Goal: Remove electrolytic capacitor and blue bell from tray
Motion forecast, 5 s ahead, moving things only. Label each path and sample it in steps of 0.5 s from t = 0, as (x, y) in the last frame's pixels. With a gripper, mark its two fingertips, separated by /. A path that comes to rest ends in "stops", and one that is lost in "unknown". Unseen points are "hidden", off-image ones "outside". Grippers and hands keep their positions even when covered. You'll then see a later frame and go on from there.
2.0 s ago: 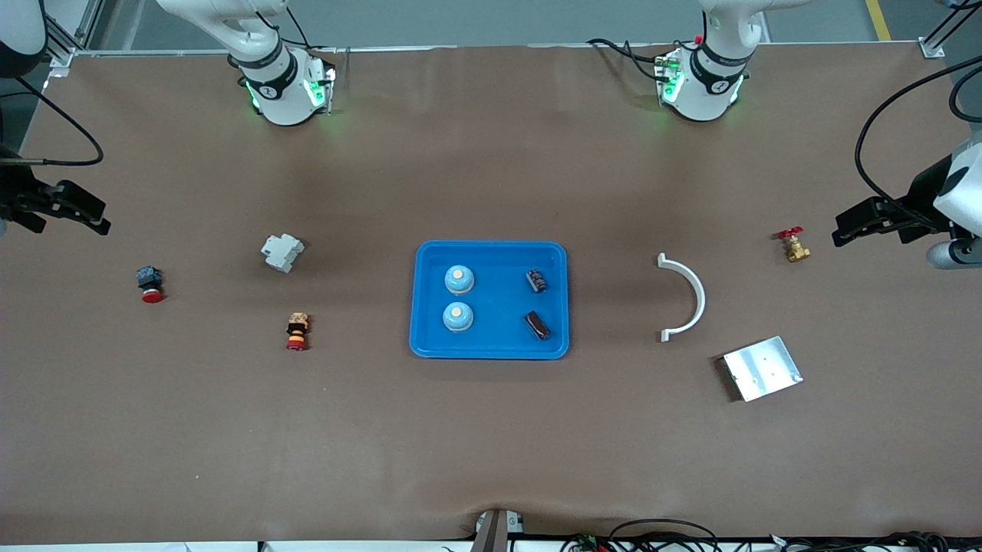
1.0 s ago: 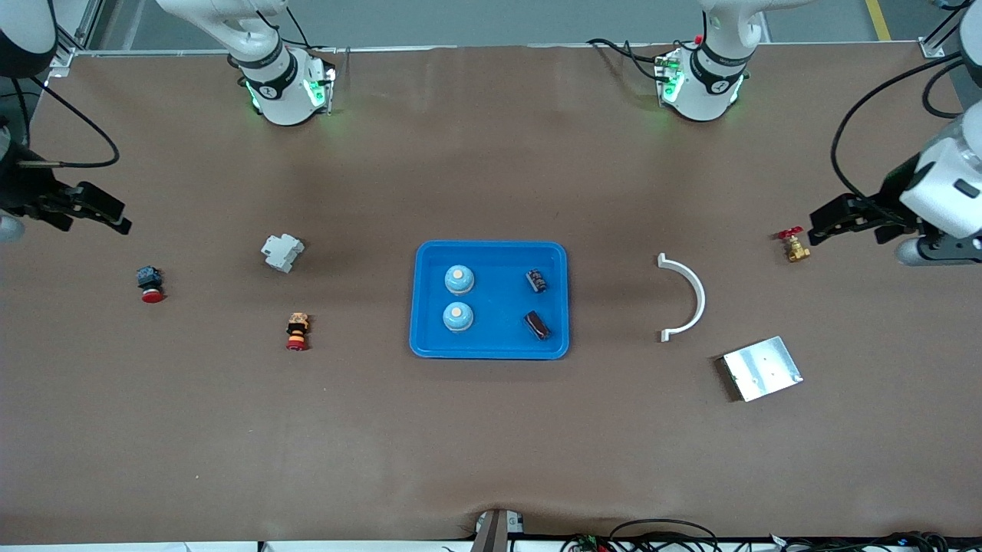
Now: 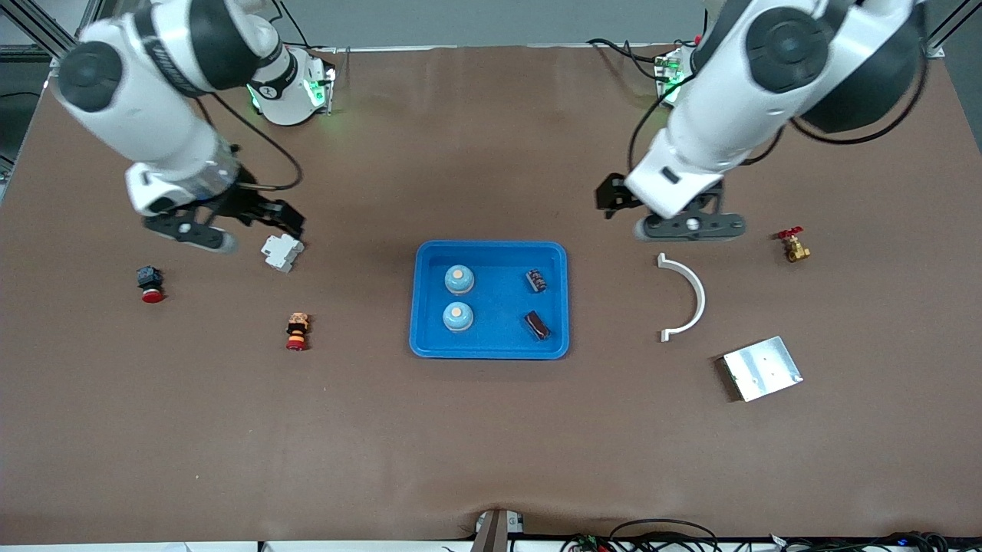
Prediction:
robot's left gripper: (604, 215)/(660, 214) (535, 235)/(584, 225) (521, 259)/(564, 242) (514, 285)/(551, 261) (516, 291)/(552, 268) (515, 298)/(550, 277) (514, 304)/(547, 284) (515, 306)/(546, 282) (513, 301)/(543, 277) (515, 298)/(539, 279) (521, 295)/(532, 286)
robot's right gripper: (254, 221)/(299, 234) (352, 240)/(393, 256) (399, 260)/(437, 277) (416, 262)/(452, 280) (422, 272)/(457, 290) (441, 270)/(475, 287) (438, 275)/(472, 292) (443, 279)/(467, 291) (445, 281)/(466, 291) (441, 282)/(462, 292) (421, 286)/(444, 296)

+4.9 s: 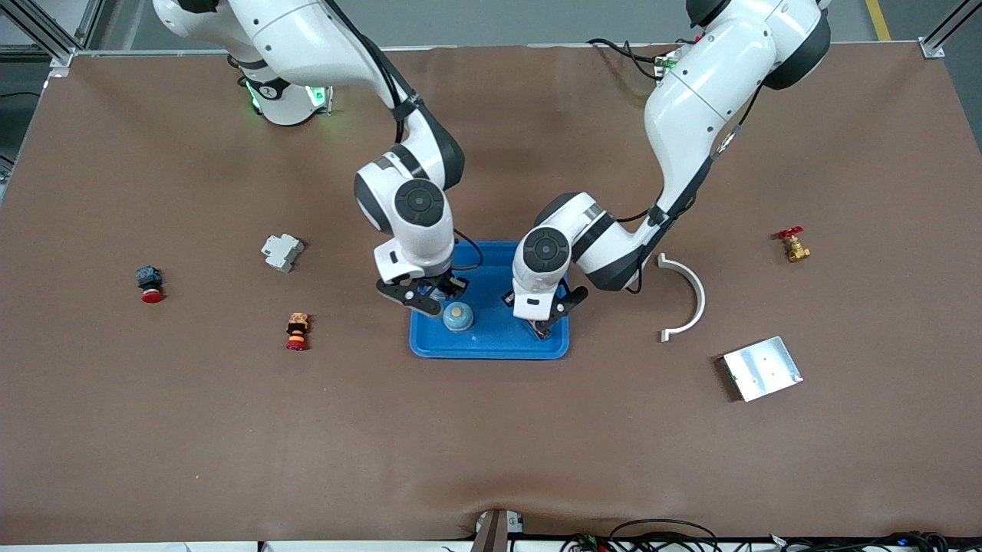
blue bell: (450, 285) (394, 277) (313, 264) (260, 256) (207, 248) (161, 240) (165, 232) (171, 232) (182, 233) stops
black electrolytic capacitor: hidden hidden (553, 304) (587, 302) (621, 300) (646, 297) stops
robot's left gripper: (522, 294)/(532, 286) (524, 301)/(535, 292) (568, 300)/(581, 291) (613, 304)/(628, 299) (657, 313)/(673, 312) (654, 307)/(669, 307) (664, 303)/(679, 304) (661, 304)/(675, 305) (658, 304)/(672, 305) (655, 305)/(678, 307) (648, 304)/(687, 307)
robot's right gripper: (425, 286)/(449, 296) (368, 277)/(395, 285) (288, 267)/(317, 271) (219, 259)/(248, 257) (174, 261)/(201, 255) (143, 250)/(169, 244) (147, 242)/(171, 235) (155, 241)/(179, 235) (166, 242)/(189, 237) (173, 242)/(195, 238) (175, 244)/(197, 239)

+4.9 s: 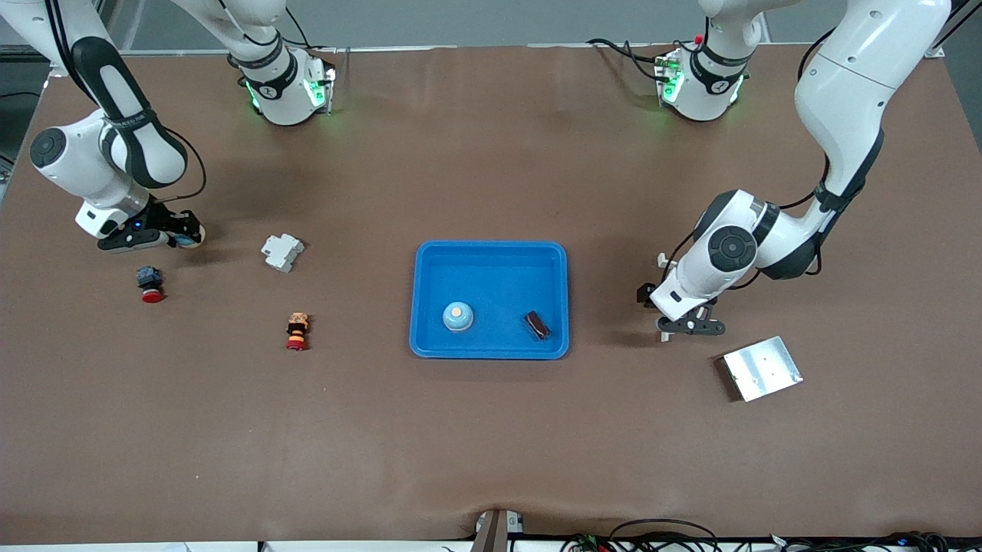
black electrolytic capacitor: (652, 294) hidden hidden hidden (675, 304) stops
robot's left gripper: (648, 304)/(687, 307) (646, 312)/(686, 314) (637, 316)/(679, 311) (597, 319)/(634, 298) (547, 324)/(577, 294) (526, 341)/(551, 308) (525, 349)/(548, 318) (524, 347)/(547, 316) (525, 346)/(546, 318) (532, 340)/(540, 330) (535, 344)/(542, 334)
robot's right gripper: (175, 243)/(197, 239) (172, 245)/(201, 240) (171, 252)/(207, 244) (171, 256)/(209, 249) (184, 262)/(225, 256) (249, 252)/(294, 253) (326, 259)/(372, 267) (388, 299)/(430, 309) (429, 309)/(468, 320) (443, 307)/(481, 318) (443, 309)/(480, 321)

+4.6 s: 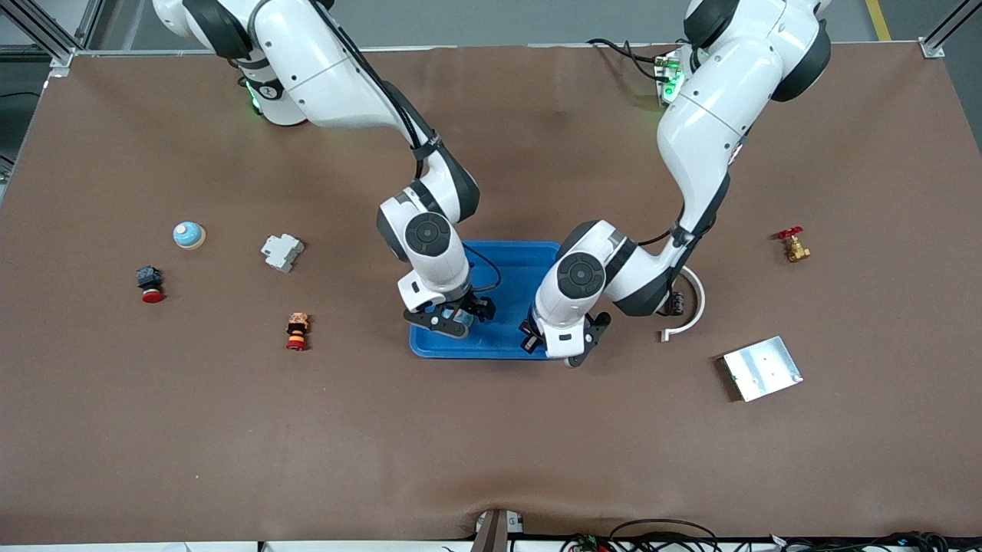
blue bell: (457, 316) (457, 316) (457, 316) (459, 316) (453, 312) (385, 311) (292, 297) (225, 292) (209, 291) (212, 296) (220, 299)
dark brown electrolytic capacitor: (537, 325) (546, 331) (555, 337) (589, 335) (651, 314) (697, 306) (706, 304) stops
robot's left gripper: (533, 341)/(541, 330) (535, 346)/(542, 335) (547, 347)/(556, 336) (596, 336)/(609, 329) (654, 315)/(668, 313) (701, 308)/(716, 308) (709, 313)/(724, 315) stops
robot's right gripper: (445, 307)/(482, 318) (443, 310)/(479, 321) (442, 313)/(476, 322) (448, 317)/(474, 325) (438, 306)/(467, 315) (369, 308)/(401, 313) (277, 296)/(309, 296) (211, 292)/(241, 290) (196, 292)/(225, 289) (197, 297)/(225, 294) (208, 302)/(235, 299)

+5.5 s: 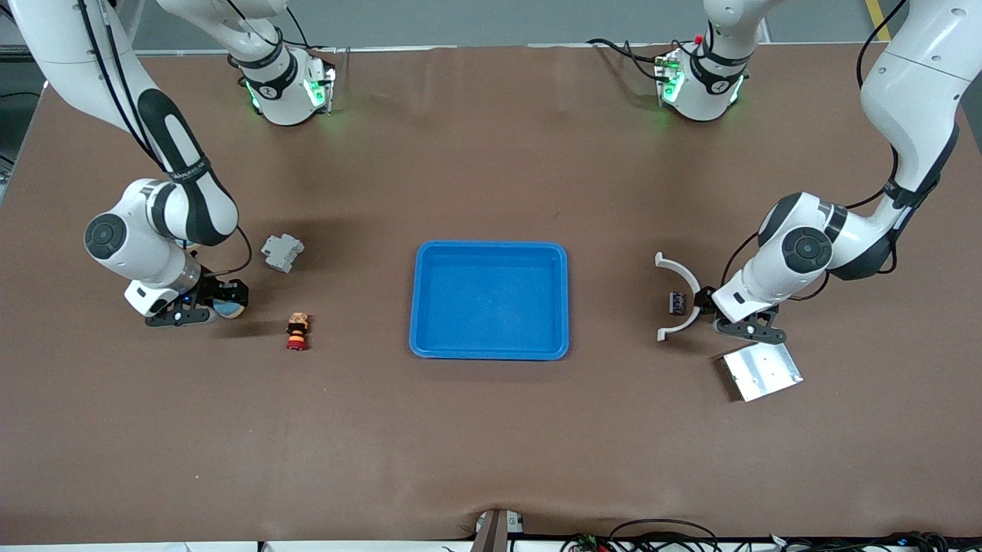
robot's left gripper: (705, 310)/(745, 318) (701, 313)/(742, 321) (712, 314)/(758, 322) (738, 298)/(787, 302) (783, 274)/(835, 272) (806, 275)/(859, 270) (810, 273)/(862, 269) (813, 285)/(867, 282) (823, 290)/(877, 287) (832, 284)/(892, 281) (816, 293)/(876, 288)
robot's right gripper: (217, 305)/(243, 302) (218, 306)/(245, 303) (220, 307)/(247, 305) (216, 307)/(250, 304) (212, 306)/(250, 302) (189, 314)/(229, 309) (156, 316)/(207, 312) (132, 309)/(187, 306) (73, 274)/(132, 273) (25, 230)/(89, 230) (26, 224)/(89, 223)

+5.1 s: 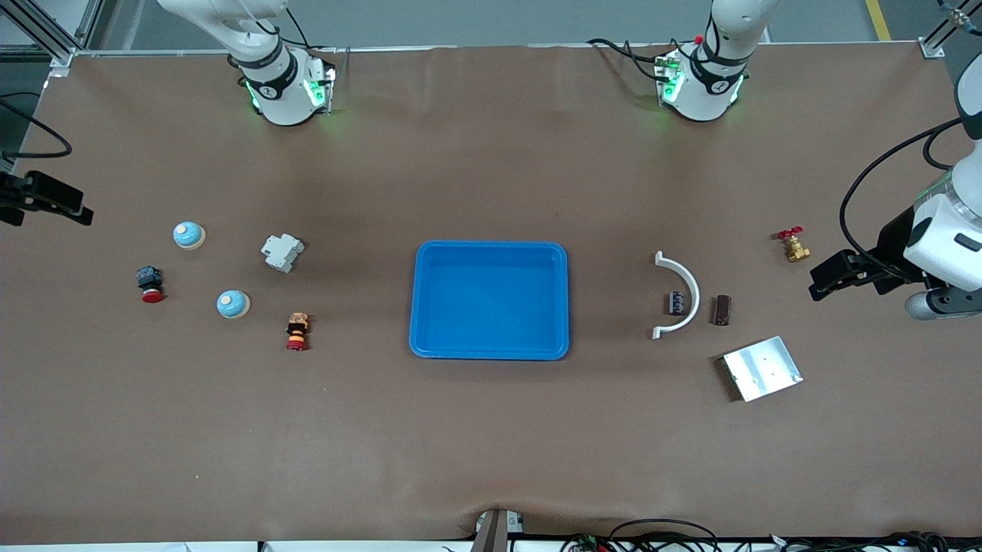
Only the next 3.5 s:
robot's left gripper: (815, 295)/(875, 289) (806, 299)/(866, 289) (838, 297)/(901, 291) (840, 272)/(906, 270) (859, 263)/(927, 266) (860, 263)/(927, 266) (858, 264)/(924, 264) (851, 266)/(915, 261)
robot's right gripper: (24, 220)/(87, 219) outside/(64, 195) (9, 198)/(78, 195) (11, 190)/(79, 188) (0, 163)/(68, 165) (2, 162)/(69, 165) (7, 166)/(74, 169) (15, 170)/(82, 172)

